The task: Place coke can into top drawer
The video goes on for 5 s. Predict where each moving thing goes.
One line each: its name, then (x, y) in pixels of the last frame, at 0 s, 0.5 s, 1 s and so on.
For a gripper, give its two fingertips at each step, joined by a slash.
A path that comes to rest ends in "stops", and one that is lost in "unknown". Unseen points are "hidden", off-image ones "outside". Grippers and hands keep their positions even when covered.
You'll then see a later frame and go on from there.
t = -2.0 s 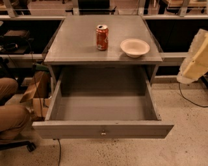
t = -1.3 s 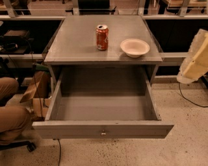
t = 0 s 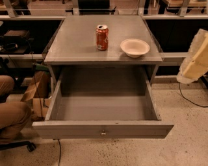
robot gripper with yellow fingers: (182, 80)/(207, 55) (180, 79)/(207, 53) (174, 74)/(207, 45) (171, 74)/(207, 43) (161, 75)/(206, 37) (162, 75)/(206, 37) (159, 66)/(205, 29) (153, 51)/(197, 17) (153, 48)/(198, 14) (145, 46)/(187, 13) (121, 40)/(153, 11)

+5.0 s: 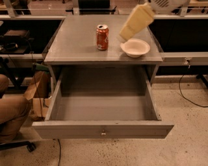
red coke can: (102, 38) (102, 38) (102, 38) (102, 38) (102, 38) (102, 38) (102, 38) (101, 37) (100, 36) (105, 35) (110, 35)
robot gripper with yellow fingers: (121, 40)/(153, 11) (107, 39)/(136, 15) (101, 38)/(128, 16) (98, 36)/(125, 16) (95, 35)/(122, 17) (88, 34)/(114, 19) (83, 34)/(108, 21) (83, 37)/(105, 26) (89, 36)/(103, 29) (94, 34)/(108, 28) (99, 33)/(112, 27)

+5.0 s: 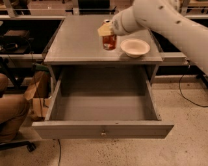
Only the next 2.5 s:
red coke can: (110, 35) (112, 51) (114, 67) (115, 80) (113, 86) (112, 92)
robot gripper with yellow fingers: (99, 33)/(112, 27) (102, 49)/(114, 43) (104, 65)/(116, 58) (105, 78)/(117, 71) (103, 84)/(114, 77) (101, 90)/(112, 84)

